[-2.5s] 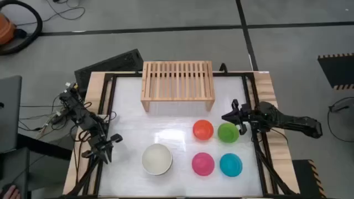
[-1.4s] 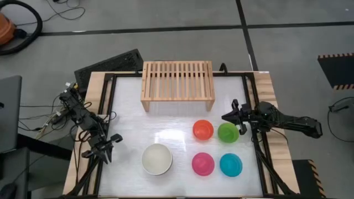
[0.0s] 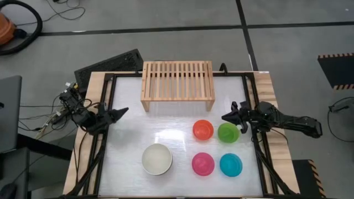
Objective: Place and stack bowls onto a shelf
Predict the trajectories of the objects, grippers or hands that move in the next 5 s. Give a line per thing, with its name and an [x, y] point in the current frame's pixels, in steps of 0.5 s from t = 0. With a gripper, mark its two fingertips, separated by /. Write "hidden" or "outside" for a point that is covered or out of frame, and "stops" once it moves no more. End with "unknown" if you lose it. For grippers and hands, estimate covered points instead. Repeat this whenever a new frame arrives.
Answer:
robot's left gripper: [128, 108]/[128, 108] [125, 103]/[125, 103] [119, 94]/[117, 95] [111, 82]/[109, 85] [113, 84]/[112, 87] [115, 86]/[115, 88] [119, 89]/[118, 93] [133, 106]/[134, 113] [119, 92]/[119, 97] [117, 94]/[117, 100] [117, 95]/[117, 101]
robot's right gripper: [221, 118]/[221, 117] [223, 116]/[222, 116] [233, 106]/[231, 105] [232, 112]/[235, 108] [231, 118]/[235, 114] [231, 125]/[233, 121] [230, 123]/[233, 119] [219, 118]/[222, 115] [189, 121]/[190, 116] [163, 140]/[166, 135] [161, 142]/[164, 137]

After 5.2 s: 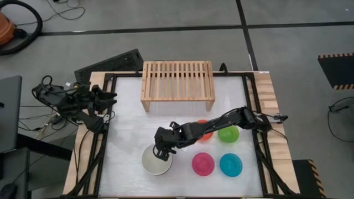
white bowl: [157, 159] [158, 161] [157, 159] [151, 153] [148, 138] [150, 106] [152, 74] [154, 68] stops
robot's right gripper: [161, 145]/[163, 140] [162, 147]/[164, 144] [162, 146]/[162, 146] [159, 134]/[159, 134] [151, 105]/[151, 105] [160, 63]/[161, 63] [164, 62]/[164, 62] [165, 64]/[165, 64] [164, 62]/[165, 62] [161, 59]/[166, 58] [170, 109]/[174, 104]

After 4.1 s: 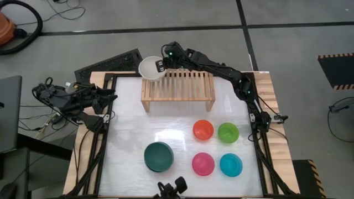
dark teal bowl: [159, 157] [159, 157] [159, 157] [159, 157] [158, 157] [158, 158] [159, 157] [161, 155] [160, 152] [153, 123] [149, 81]
robot's right gripper: [163, 61]/[165, 61] [159, 60]/[164, 59] [169, 121]/[172, 116] [165, 143]/[168, 138] [163, 150]/[166, 144] [164, 148]/[168, 140] [164, 147]/[169, 139] [168, 143]/[170, 139] [169, 138]/[169, 138] [163, 119]/[163, 119] [158, 69]/[158, 69]

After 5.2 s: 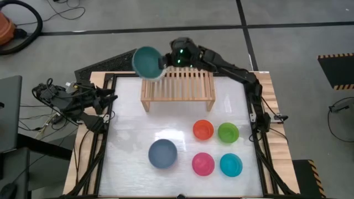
robot's left gripper: [115, 90]/[118, 96] [114, 88]/[117, 94] [114, 87]/[117, 92] [114, 87]/[117, 93] [113, 87]/[117, 93] [112, 86]/[116, 91] [107, 79]/[113, 84] [110, 68]/[113, 72] [146, 63]/[146, 64] [148, 55]/[148, 55] [147, 53]/[147, 53]
robot's right gripper: [162, 57]/[162, 57] [164, 57]/[164, 56] [167, 57]/[167, 57] [165, 57]/[167, 57] [156, 46]/[159, 44] [156, 54]/[157, 54] [152, 53]/[153, 53] [169, 42]/[170, 41] [195, 35]/[195, 35] [197, 38]/[198, 37] [198, 37]/[198, 36]

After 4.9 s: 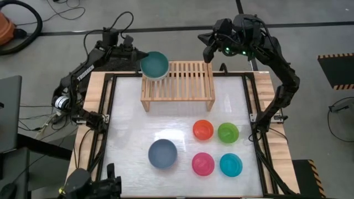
slate blue bowl: [163, 154] [163, 154] [163, 154] [163, 154] [163, 154] [163, 154] [163, 154] [169, 158] [165, 150] [156, 117] [154, 67]
robot's left gripper: [148, 54]/[148, 54] [146, 51]/[146, 51] [133, 49]/[133, 49] [104, 80]/[104, 80] [123, 103]/[123, 104] [139, 119]/[138, 119] [139, 127]/[139, 127] [140, 128]/[140, 128] [140, 128]/[140, 128] [140, 127]/[140, 127] [140, 113]/[140, 114]
robot's right gripper: [198, 37]/[198, 36] [197, 38]/[198, 37] [181, 78]/[181, 76] [173, 123]/[173, 120] [167, 142]/[169, 136] [169, 143]/[170, 137] [170, 145]/[172, 140] [172, 144]/[172, 144] [168, 137]/[169, 136] [160, 104]/[160, 103] [165, 53]/[166, 53]

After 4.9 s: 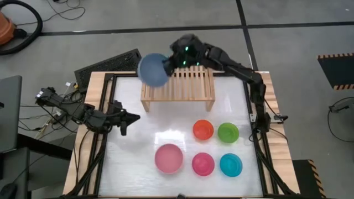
slate blue bowl: [154, 70] [157, 54] [159, 44] [158, 56] [158, 59] [157, 61] stops
robot's left gripper: [140, 117]/[140, 117] [141, 103]/[141, 103] [136, 81]/[137, 81] [141, 76]/[141, 76] [139, 72]/[139, 72] [139, 71]/[139, 71] [138, 68]/[138, 68] [135, 61]/[136, 62] [150, 42]/[151, 43] [154, 53]/[154, 53] [148, 45]/[148, 46]
robot's right gripper: [163, 60]/[164, 60] [172, 38]/[173, 38] [169, 38]/[169, 37] [165, 49]/[166, 49] [166, 50]/[167, 49] [161, 46]/[165, 42] [156, 47]/[157, 46] [156, 44]/[156, 43] [166, 39]/[166, 39] [168, 38]/[169, 38] [163, 48]/[163, 48]

